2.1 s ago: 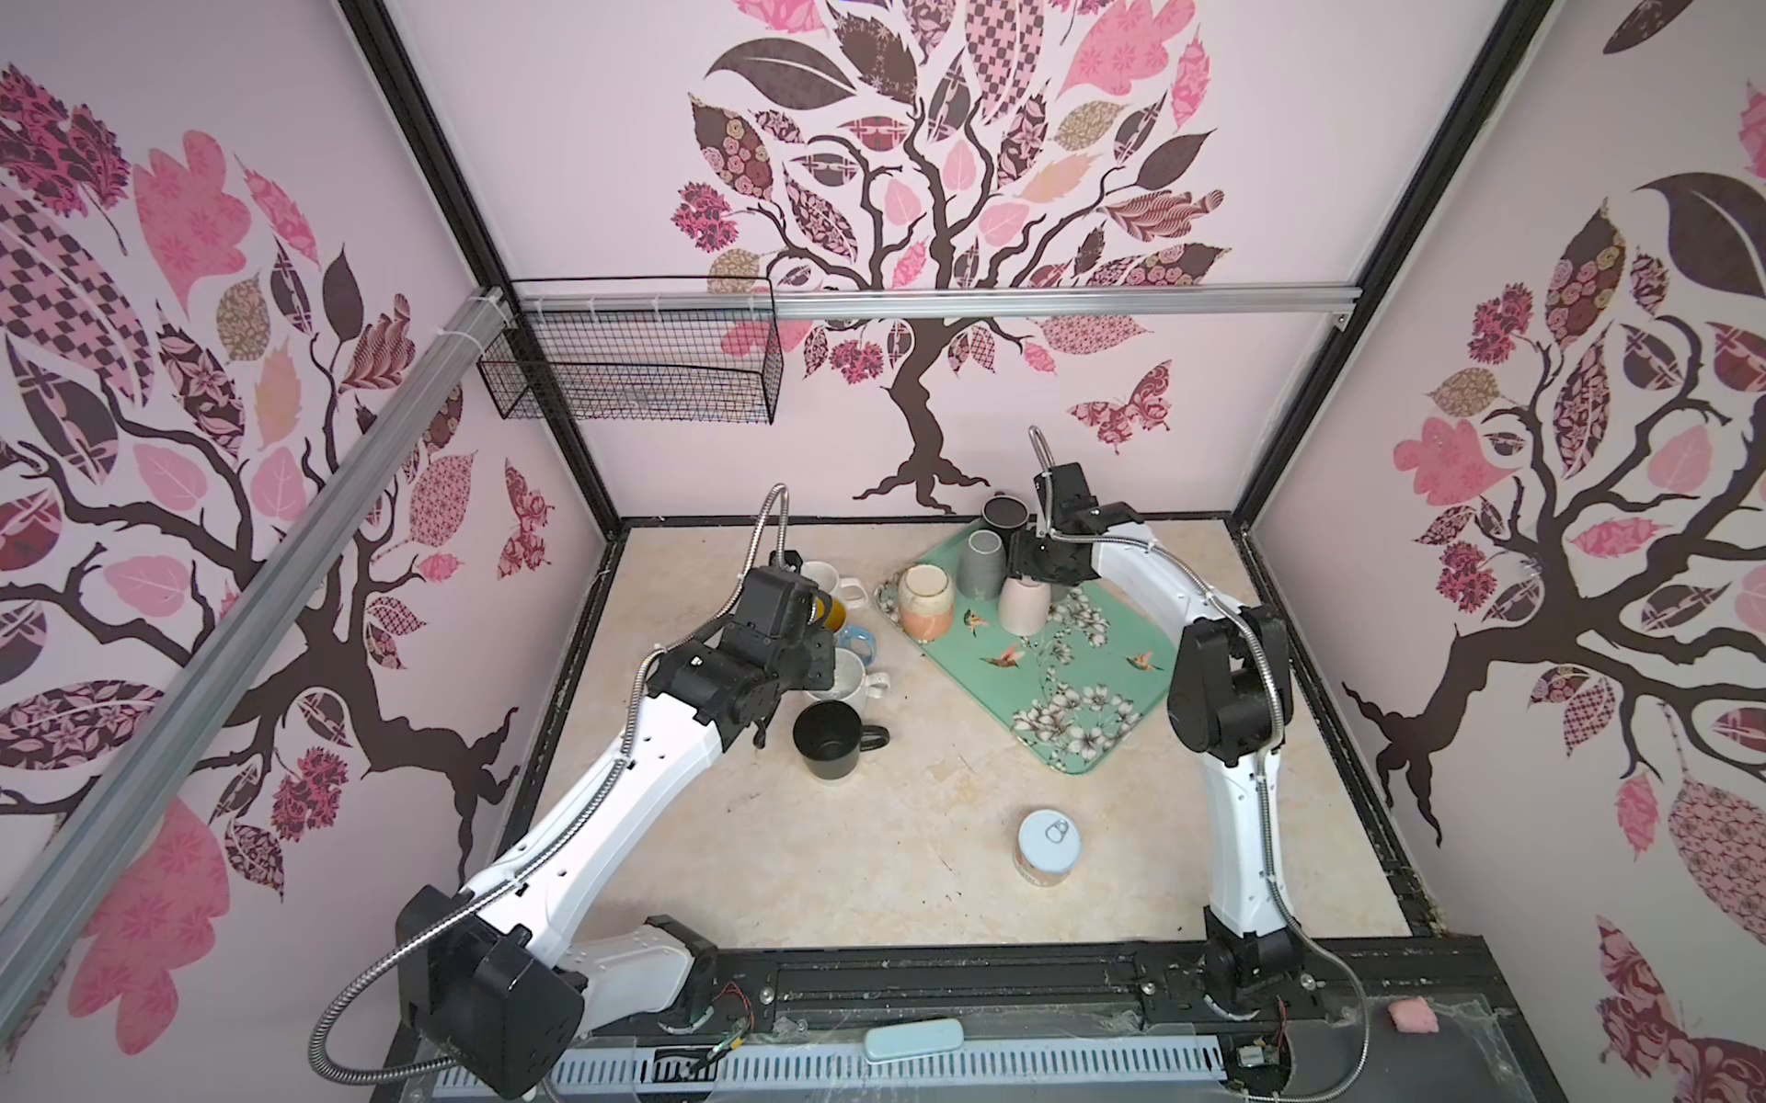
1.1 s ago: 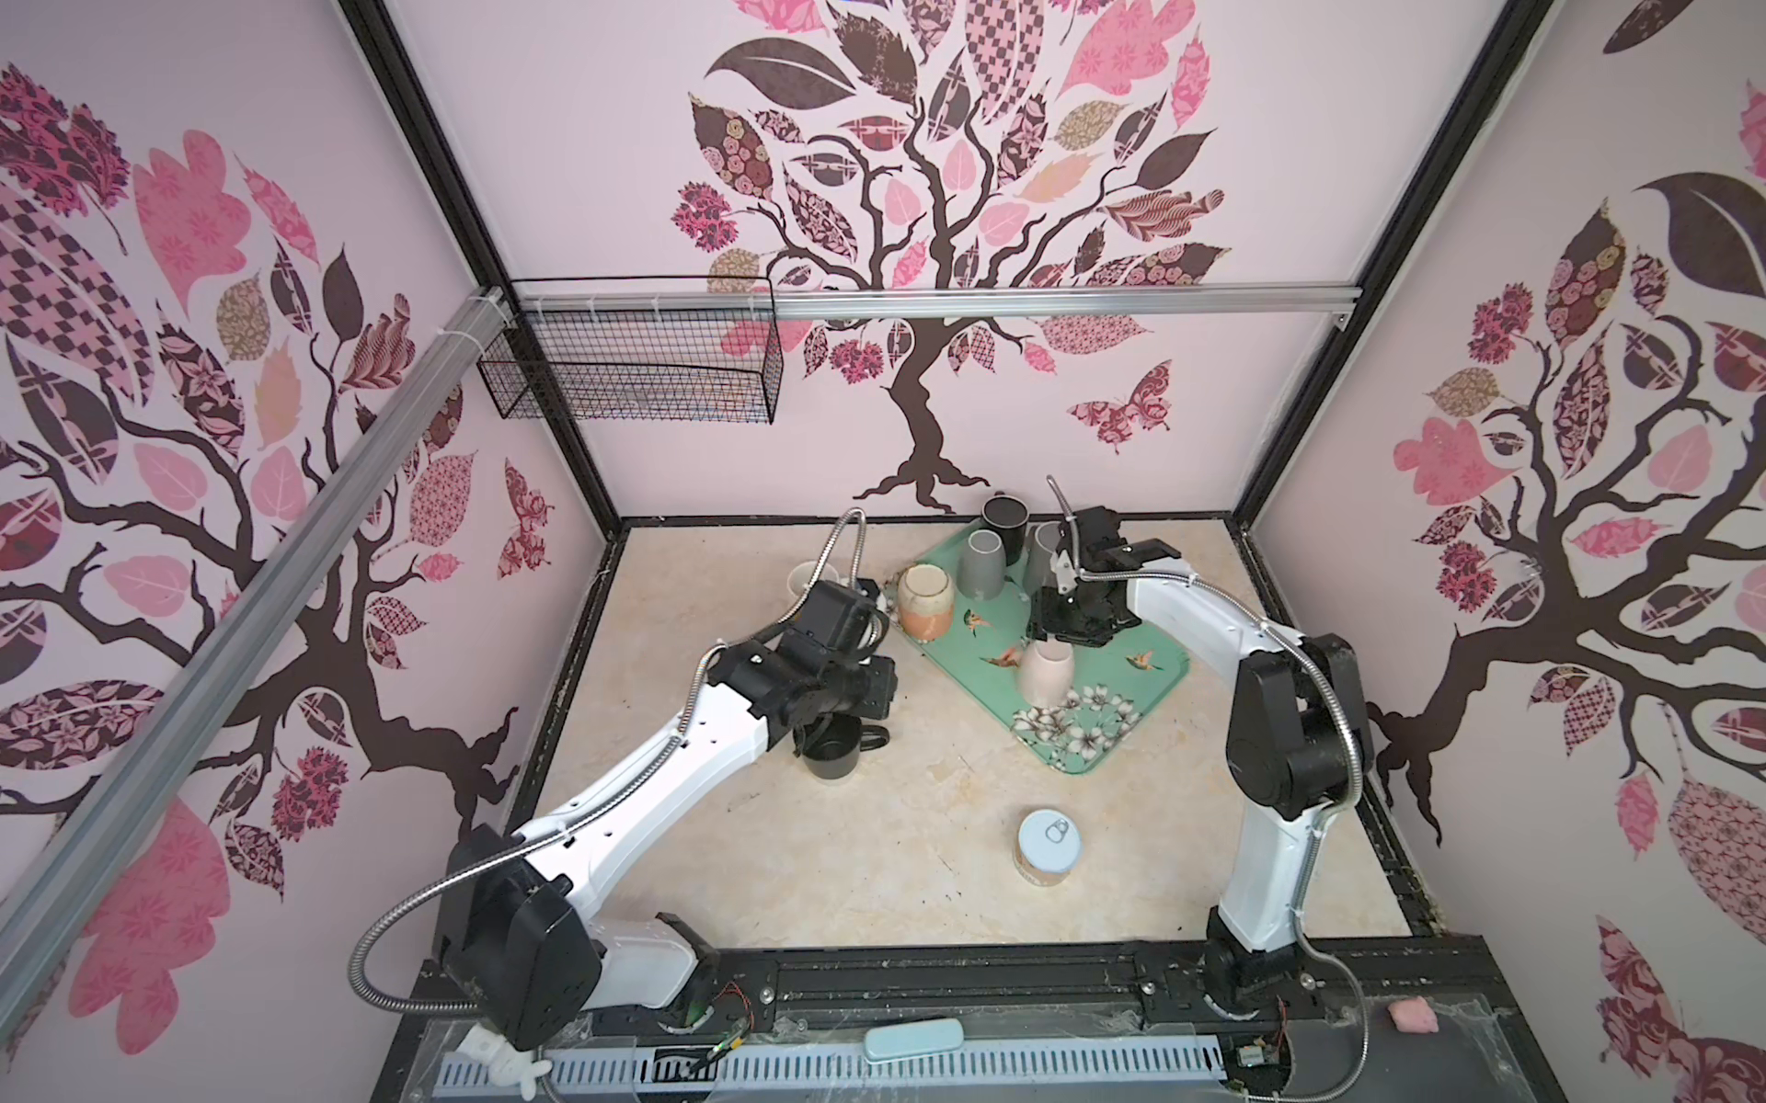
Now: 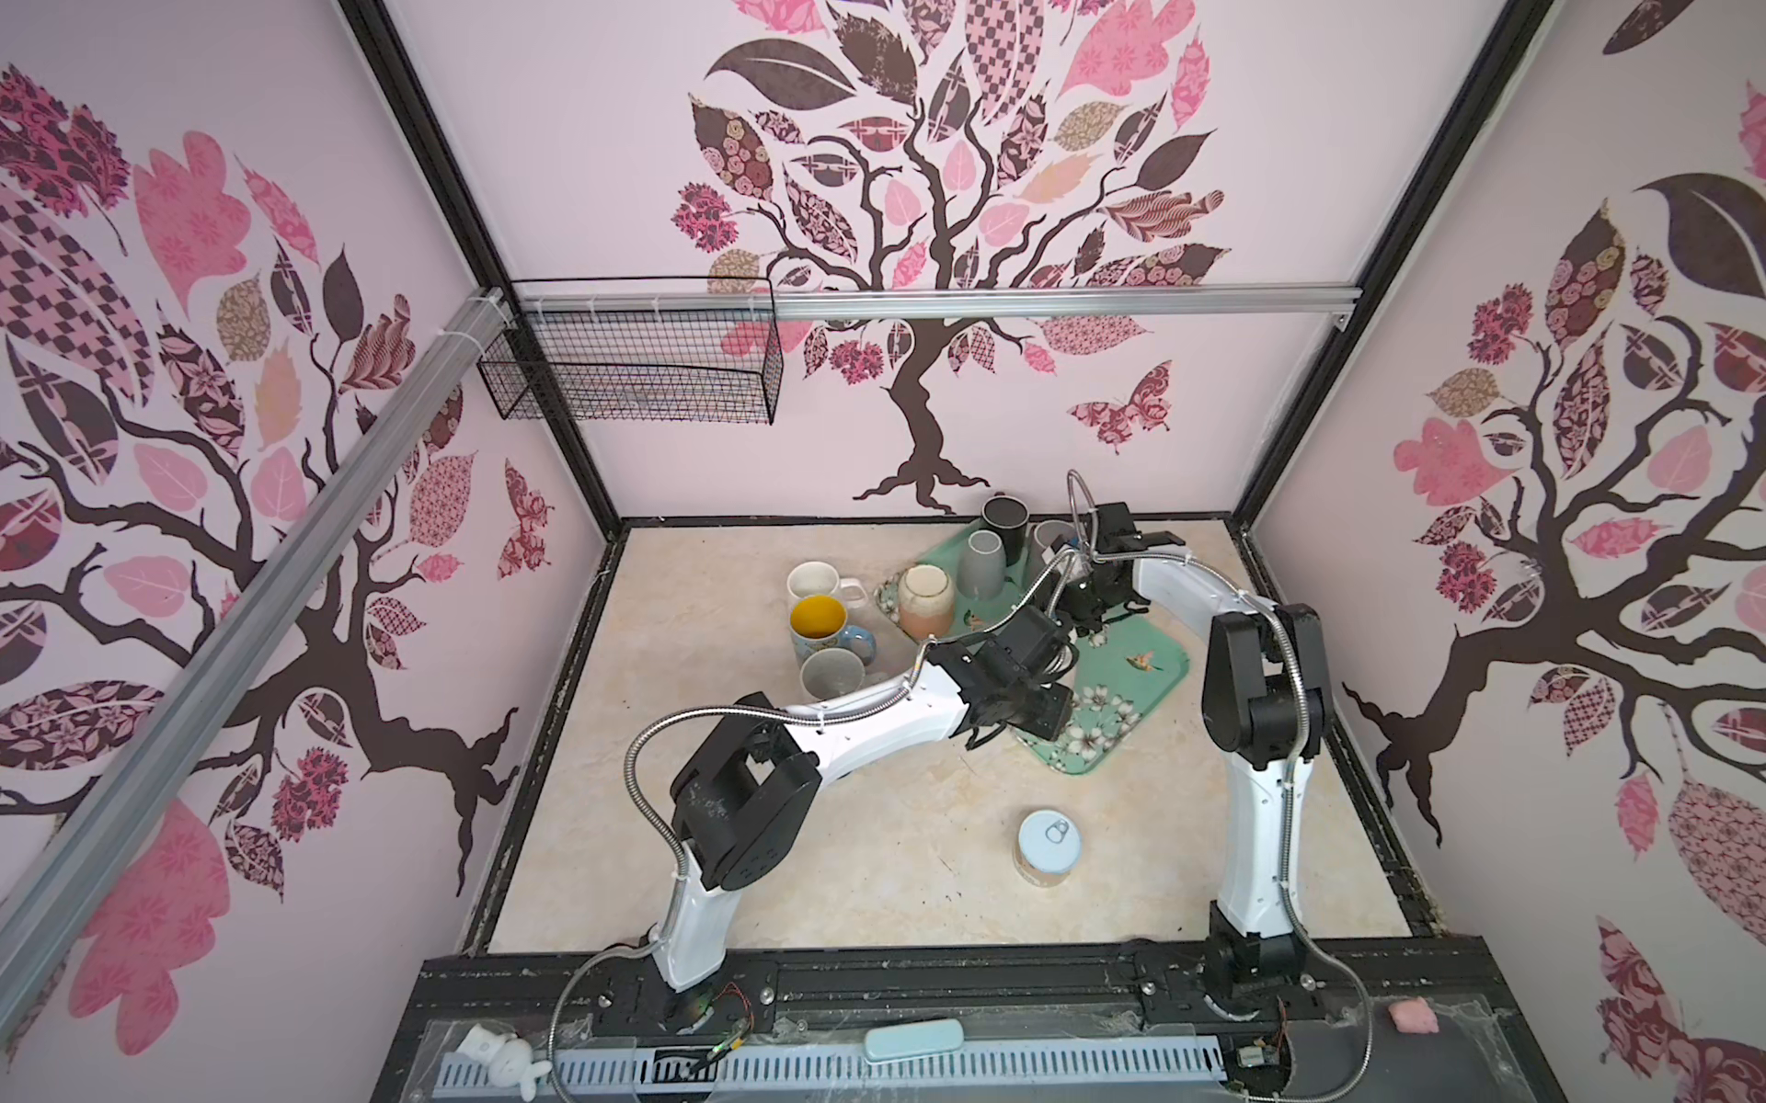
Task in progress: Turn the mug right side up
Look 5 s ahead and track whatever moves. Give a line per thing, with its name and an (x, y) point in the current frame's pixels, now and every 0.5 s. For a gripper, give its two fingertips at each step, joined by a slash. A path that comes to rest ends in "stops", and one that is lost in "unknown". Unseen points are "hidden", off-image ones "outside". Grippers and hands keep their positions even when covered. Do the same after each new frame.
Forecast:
left gripper: (1060, 698)/(1057, 725) (1042, 677)/(1039, 705) (1031, 655)/(1028, 683) (1028, 659)/(1027, 686) (1027, 669)/(1027, 697) (1028, 676)/(1027, 703) (1018, 667)/(1015, 695) (996, 673)/(991, 703) (988, 678)/(982, 711) (986, 678)/(980, 711) (968, 663)/(961, 697)
right gripper: (1054, 612)/(1071, 631) (1057, 632)/(1076, 651) (1066, 644)/(1083, 663) (1069, 661)/(1085, 681) (1070, 682)/(1086, 701) (1069, 700)/(1085, 720) (1085, 681)/(1098, 703) (1049, 709)/(1057, 736) (1046, 709)/(1051, 733) (1039, 699)/(1047, 724) (1042, 688)/(1049, 711)

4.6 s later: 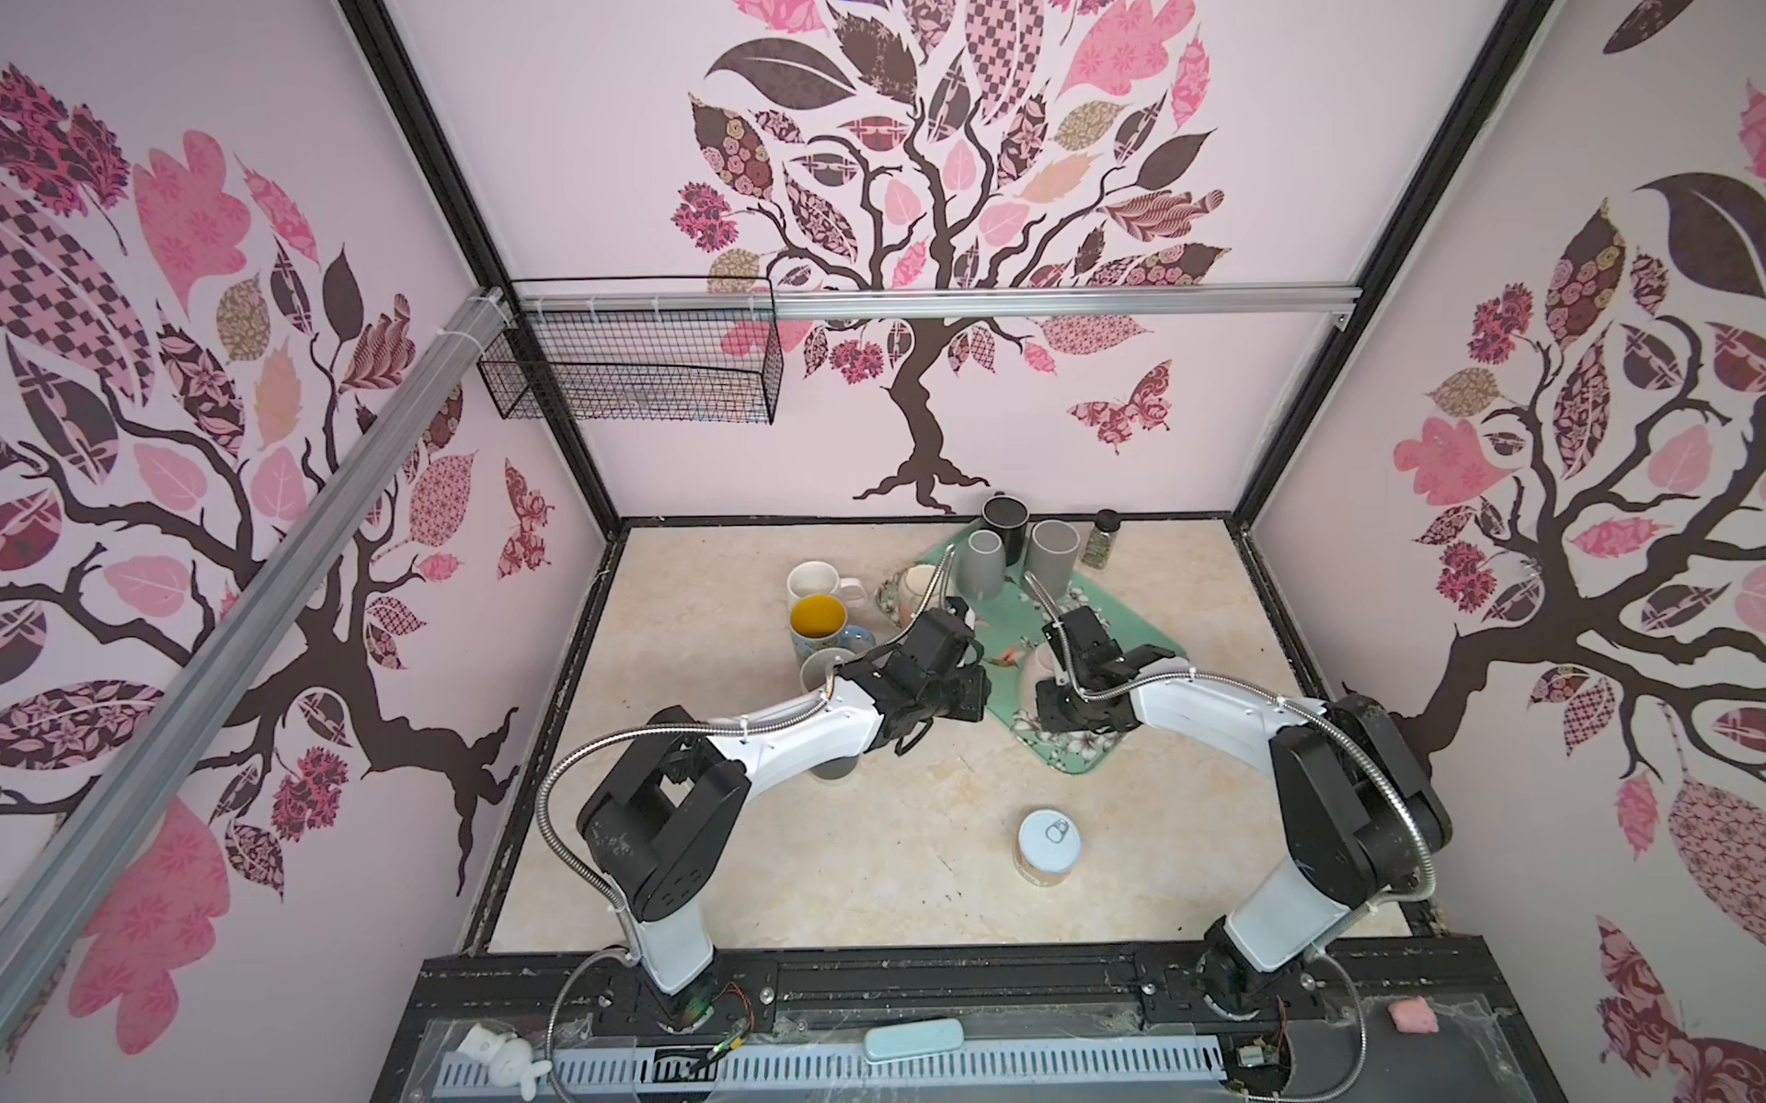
pale pink mug: (1046, 678) (1046, 663) (1023, 609) (1029, 611) (1040, 672) (1040, 665) (1043, 662) (1046, 659) (1043, 642) (1004, 599) (981, 579)
left gripper: (985, 678)/(980, 711) (963, 659)/(956, 694) (946, 636)/(936, 660) (953, 638)/(942, 657) (954, 658)/(943, 677) (949, 673)/(938, 689) (949, 673)/(938, 689) (949, 673)/(938, 689) (941, 659)/(930, 678) (945, 629)/(935, 646) (960, 608)/(955, 627)
right gripper: (1038, 698)/(1046, 722) (1043, 686)/(1050, 709) (1017, 644)/(1027, 660) (1029, 645)/(1038, 661) (1037, 696)/(1043, 715) (1035, 684)/(1040, 703) (1035, 678)/(1040, 698) (1038, 676)/(1043, 695) (1046, 665)/(1051, 684) (1007, 625)/(1015, 640) (987, 609)/(996, 623)

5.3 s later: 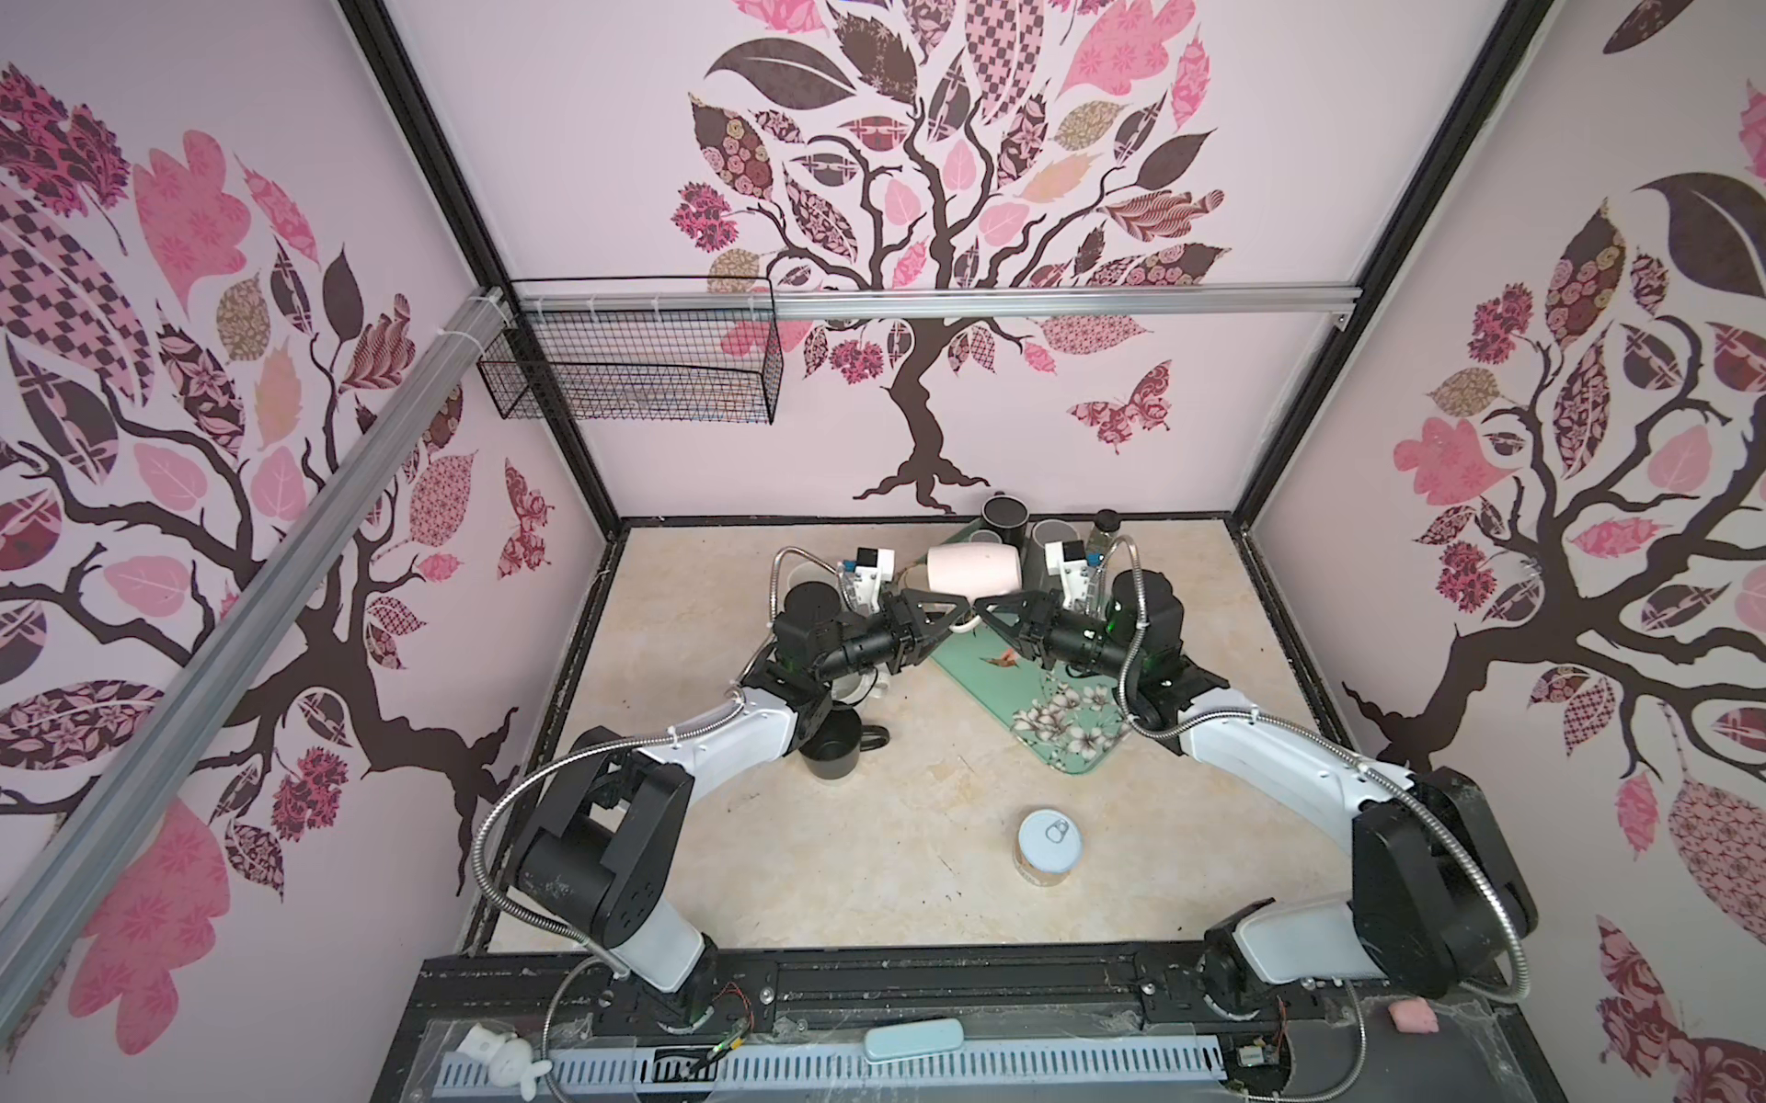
pale pink mug: (971, 571) (972, 565) (939, 608) (835, 679) hidden hidden hidden hidden hidden hidden hidden
left gripper: (968, 598)/(968, 618) (965, 598)/(959, 612) (933, 640)/(924, 654) (834, 708)/(837, 723) (802, 770)/(812, 786) (856, 796)/(858, 813) (878, 799)/(875, 819) (893, 788)/(892, 813) (900, 780)/(900, 808) (902, 770)/(905, 798) (852, 735)/(861, 760)
right gripper: (980, 604)/(988, 618) (974, 597)/(983, 612) (976, 630)/(984, 648) (1001, 666)/(1011, 682) (1015, 693)/(1027, 709) (1015, 707)/(1027, 724) (1015, 716)/(1027, 732) (1015, 720)/(1027, 736) (1015, 720)/(1027, 736) (1015, 720)/(1027, 736) (994, 694)/(1006, 714)

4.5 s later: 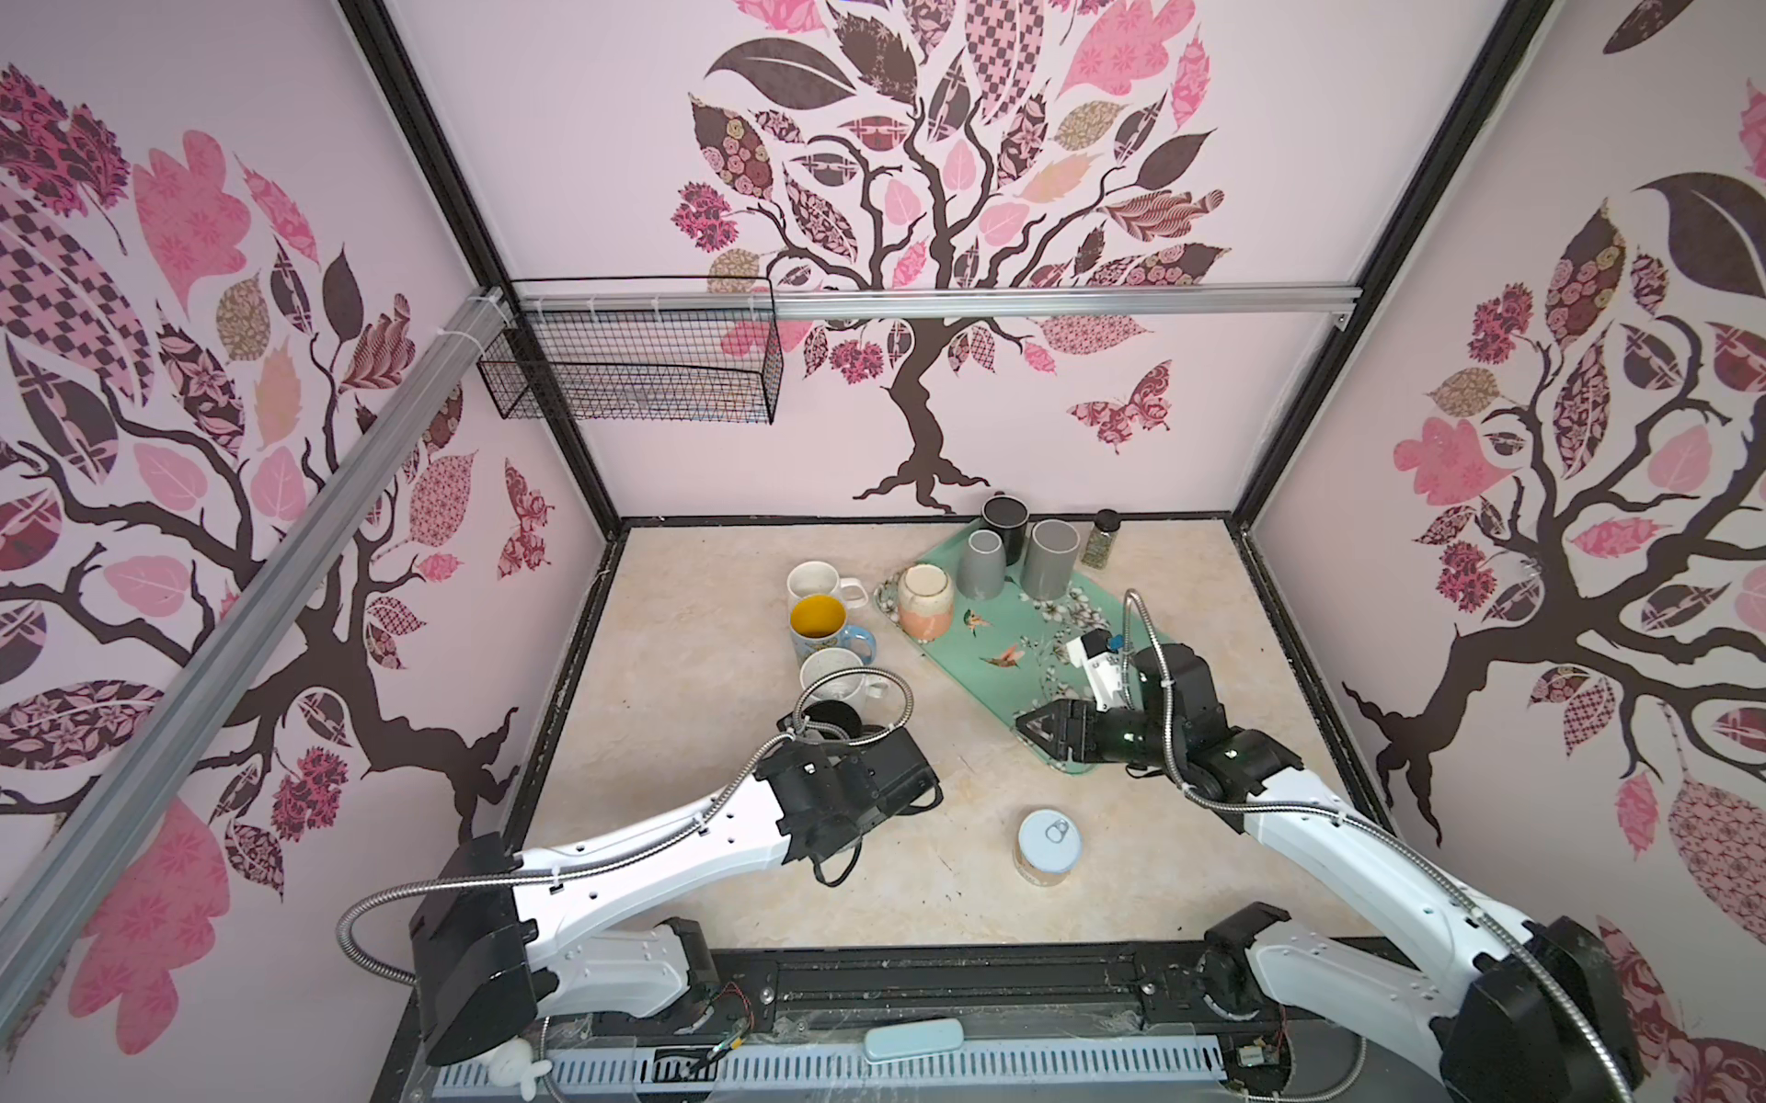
left gripper: (902, 769)/(905, 797) (848, 732)/(858, 757) (795, 695)/(811, 717) (779, 681)/(795, 701) (778, 674)/(794, 693) (776, 680)/(793, 699) (779, 684)/(795, 703) (827, 673)/(839, 695) (913, 652)/(917, 679) (959, 659)/(962, 681) (979, 661)/(982, 681)
right gripper: (1015, 720)/(1027, 736) (992, 692)/(1005, 713) (968, 665)/(982, 689) (936, 648)/(950, 676) (919, 643)/(933, 671) (911, 641)/(924, 668) (909, 640)/(923, 667) (943, 627)/(956, 654) (1003, 603)/(1015, 628) (1111, 576)/(1109, 597) (1139, 562)/(1131, 581)

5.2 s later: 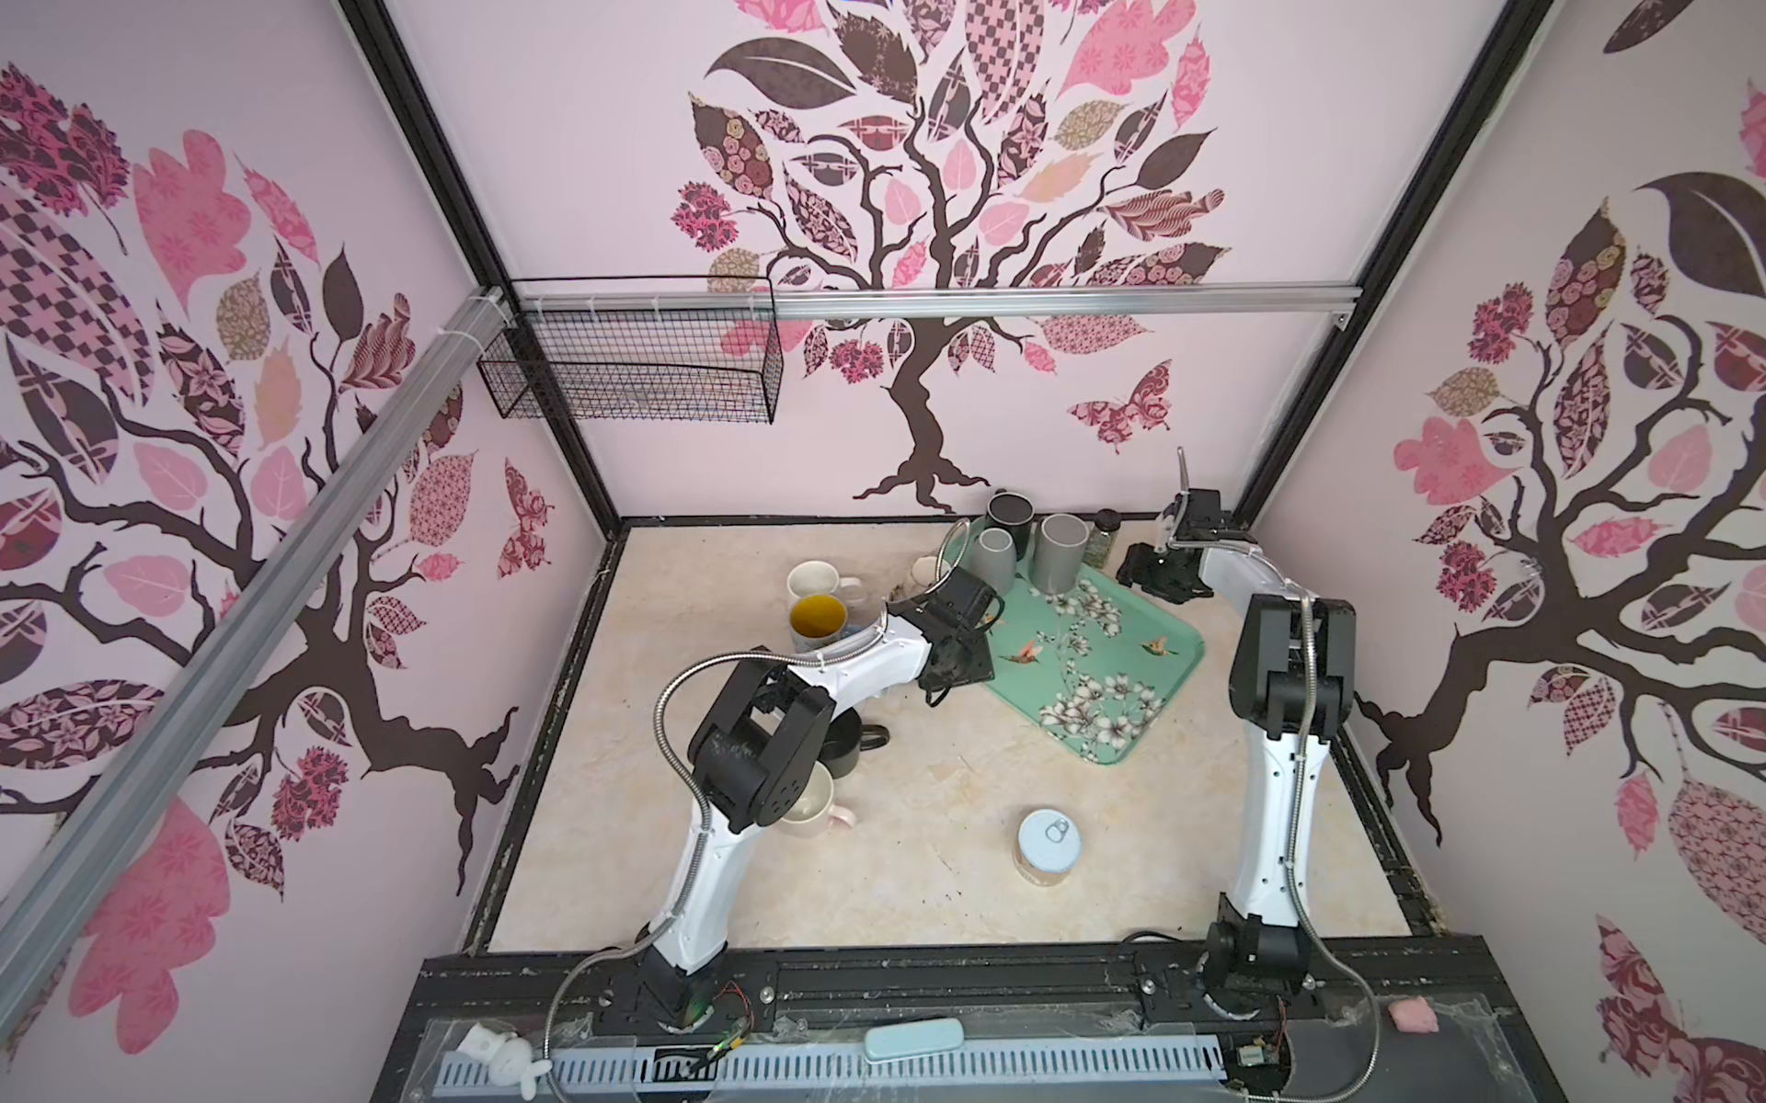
green floral tray: (1065, 640) (1057, 642) (1054, 645) (1054, 647) (1054, 648) (1054, 648) (1079, 659) (1099, 676) (1112, 689) stops
large gray mug: (1057, 554) (1057, 557) (1057, 560) (1061, 563) (1065, 565) (1065, 565) (1085, 571) (1102, 582) (1115, 596) (1114, 601) (1111, 631)
small gray mug: (993, 563) (993, 563) (993, 563) (996, 563) (999, 563) (999, 563) (1018, 571) (1033, 582) (1046, 593) stops
tall black mug: (1010, 524) (1010, 524) (1013, 527) (1019, 528) (1024, 529) (1024, 529) (1040, 538) (1058, 548) (1073, 557) stops
cream and orange mug: (933, 590) (927, 587) (924, 585) (926, 583) (927, 582) (927, 582) (946, 593) (960, 603) stops
left gripper: (982, 659)/(985, 678) (980, 656)/(982, 676) (971, 656)/(974, 676) (979, 669)/(982, 686) (985, 678)/(988, 695) (988, 678)/(991, 695) (1010, 695)/(1013, 711) (1026, 709)/(1029, 726) (1031, 713)/(1034, 734) (1016, 675)/(1016, 703) (1006, 671)/(1004, 701)
right gripper: (1126, 560)/(1118, 579) (1129, 576)/(1120, 596) (1137, 590)/(1129, 609) (1149, 602)/(1141, 623) (1159, 612)/(1151, 634) (1167, 620)/(1159, 645) (1156, 654)/(1151, 678) (1160, 638)/(1153, 663) (1158, 582)/(1149, 607) (1132, 525)/(1129, 550) (1124, 560)/(1117, 583)

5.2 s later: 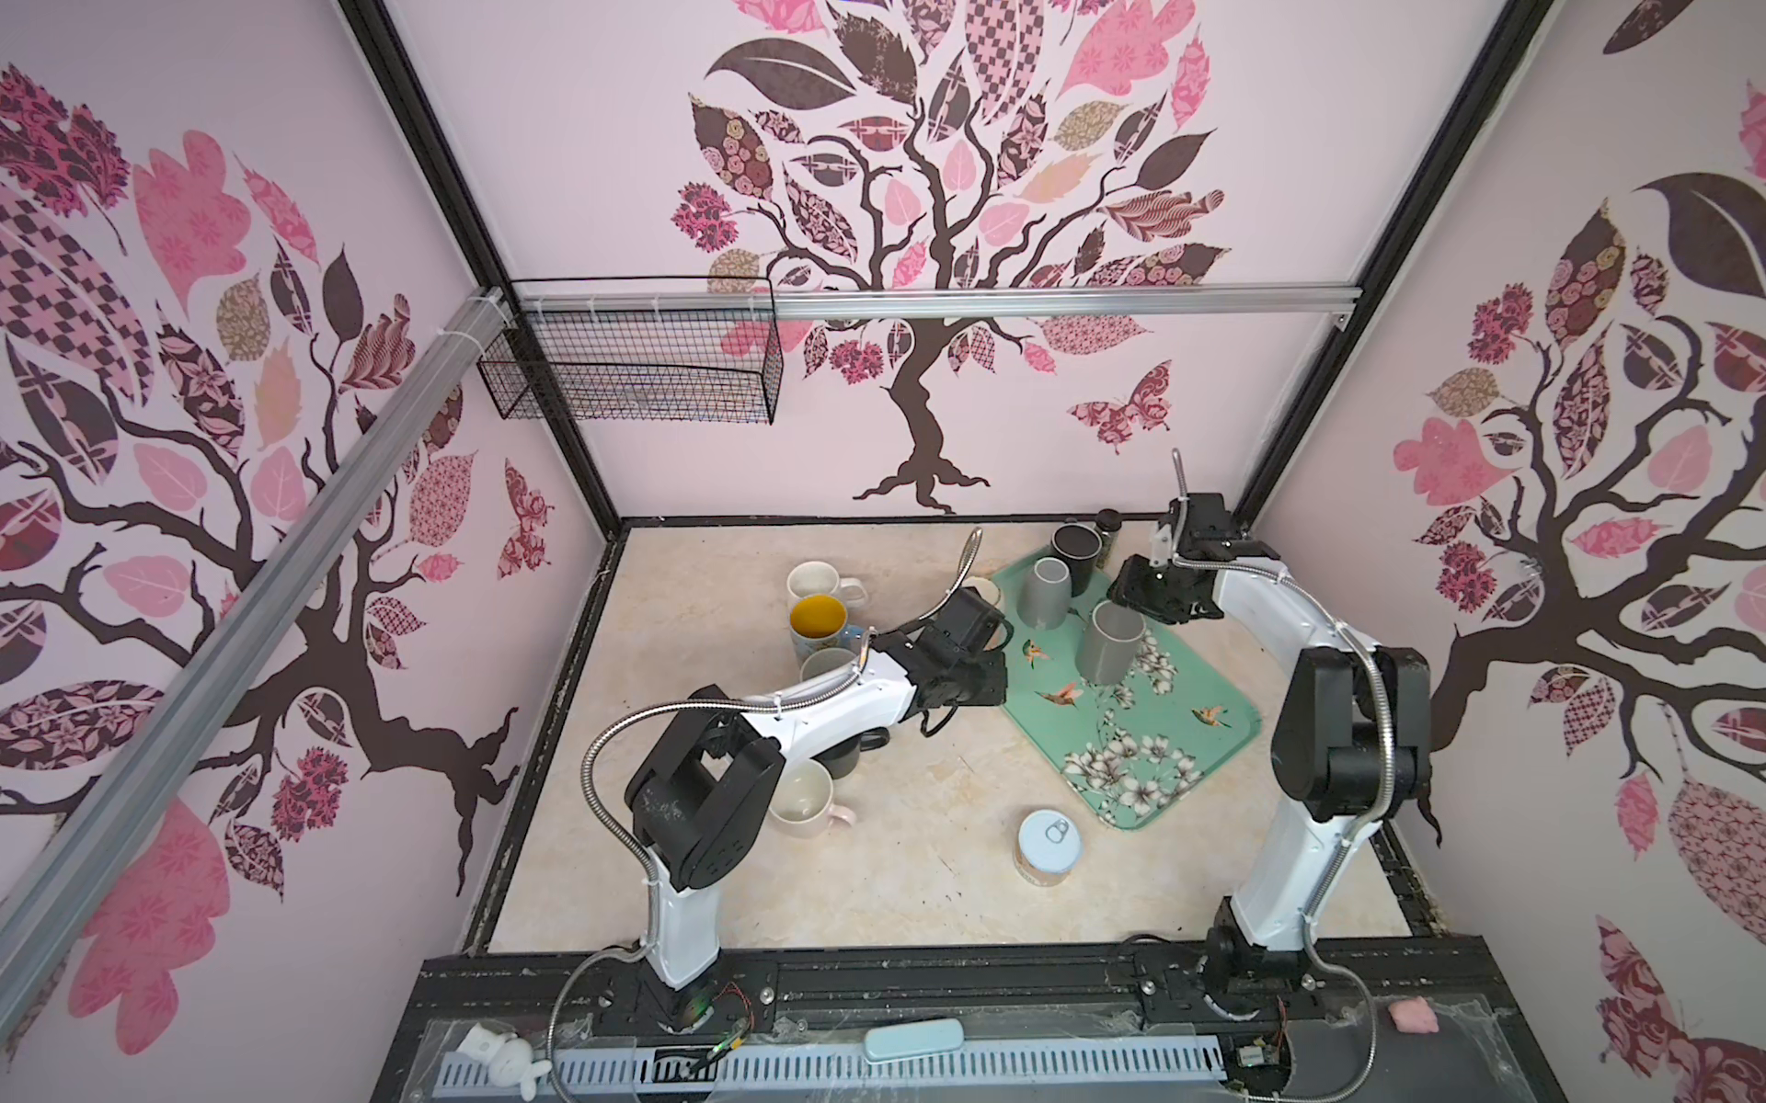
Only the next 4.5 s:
large gray mug: (1109, 642) (1112, 659) (1113, 668) (1115, 689) (1113, 707) (1106, 696) (1098, 685) (1092, 680) (1087, 679) (1080, 673)
left gripper: (1002, 670)/(999, 700) (1044, 690)/(1037, 722) (1088, 703)/(1079, 736) (1093, 697)/(1085, 730) (1070, 693)/(1064, 726) (1067, 686)/(1061, 718) stops
right gripper: (1120, 574)/(1112, 596) (1126, 576)/(1118, 596) (1119, 595)/(1117, 614) (1116, 623)/(1124, 643) (1132, 648)/(1137, 670) (1136, 662)/(1137, 684) (1141, 676)/(1137, 698) (1140, 676)/(1135, 698) (1136, 668)/(1132, 690) (1129, 663)/(1128, 687)

